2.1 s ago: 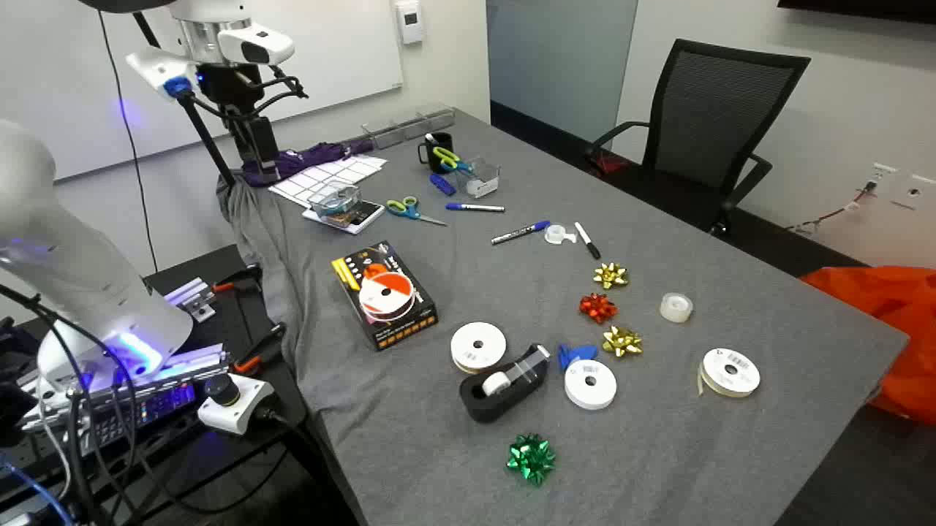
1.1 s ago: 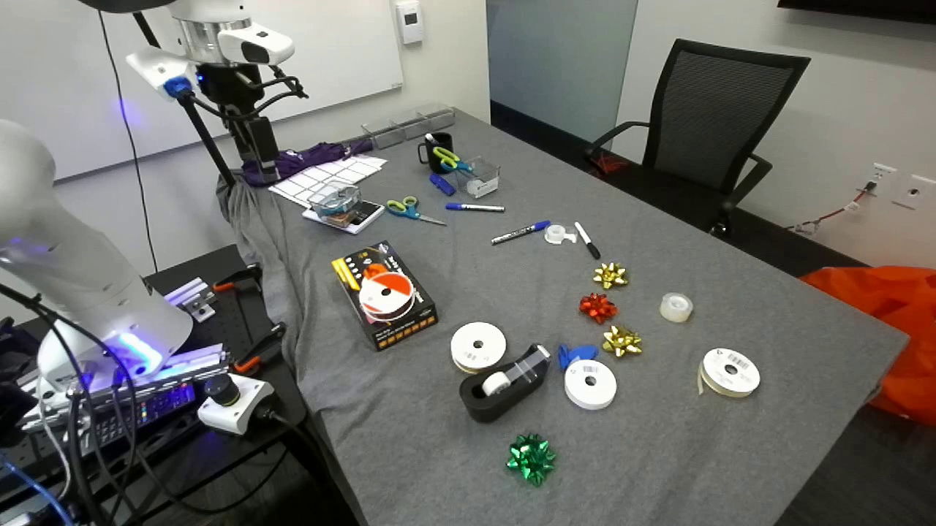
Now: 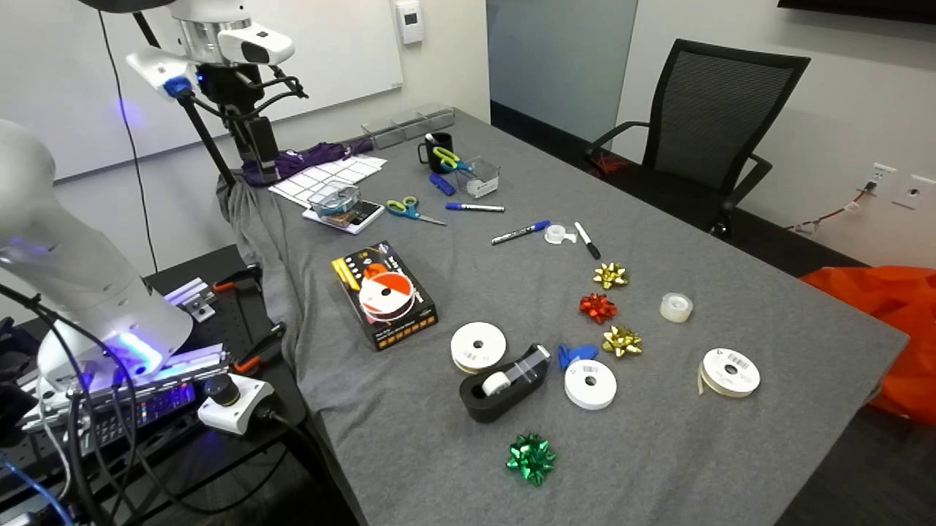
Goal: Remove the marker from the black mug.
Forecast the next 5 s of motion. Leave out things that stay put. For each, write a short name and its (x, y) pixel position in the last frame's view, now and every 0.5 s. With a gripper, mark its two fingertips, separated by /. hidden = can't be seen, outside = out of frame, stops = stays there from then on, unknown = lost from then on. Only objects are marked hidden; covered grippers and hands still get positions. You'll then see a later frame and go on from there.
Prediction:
gripper: (272, 178)/(250, 158) (275, 175)/(252, 156) (312, 131)/(286, 115) (369, 90)/(344, 77) (376, 90)/(351, 78) (384, 106)/(365, 91) (417, 119)/(402, 104) (412, 123)/(402, 109) (412, 121)/(405, 107) (423, 123)/(419, 106) (431, 133)/(427, 116)

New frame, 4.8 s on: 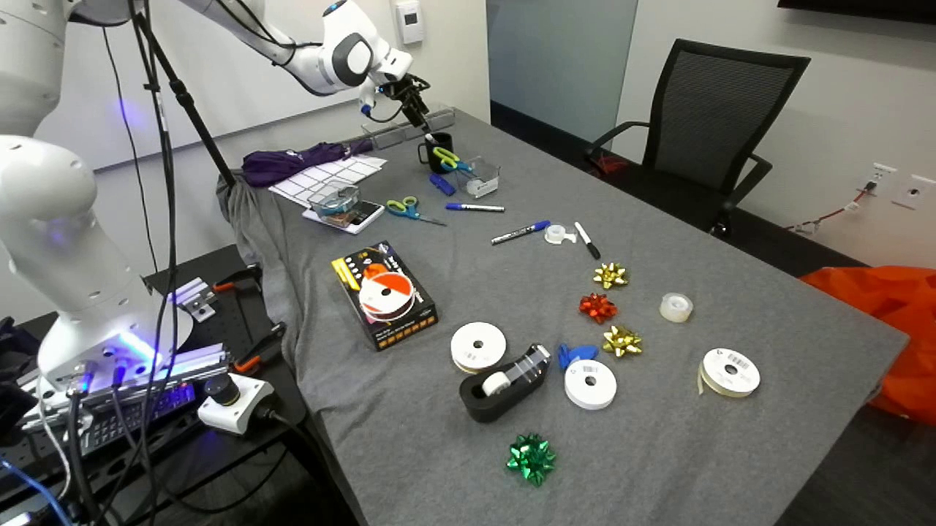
white marker with purple cap: (437, 150) (437, 150) (437, 150) (437, 150) (437, 150) (438, 152) (439, 147) (430, 131) (425, 125) (423, 126) (447, 133)
gripper: (429, 129)/(426, 112) (431, 139)/(428, 120) (433, 140)/(431, 128) (434, 141)/(431, 128) (435, 146)/(431, 127) (436, 147)/(433, 136) (436, 140)/(435, 136) (423, 120)/(422, 116) (406, 104)/(405, 100) (412, 111)/(410, 110) (440, 120)/(437, 122)

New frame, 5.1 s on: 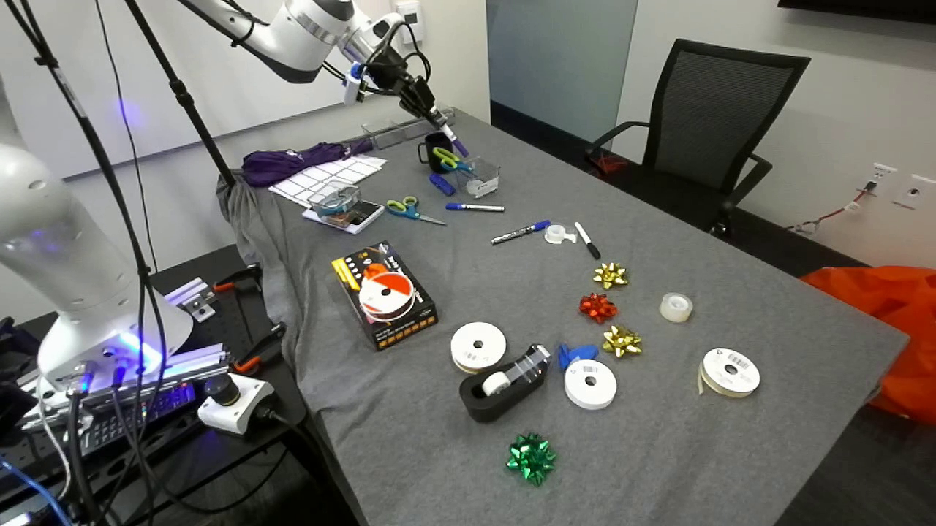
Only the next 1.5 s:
white marker with purple cap: (450, 134) (463, 147) (465, 176) (470, 220)
gripper: (442, 122)/(440, 124) (453, 137)/(451, 140) (457, 167)/(455, 170) (458, 174)/(455, 179)

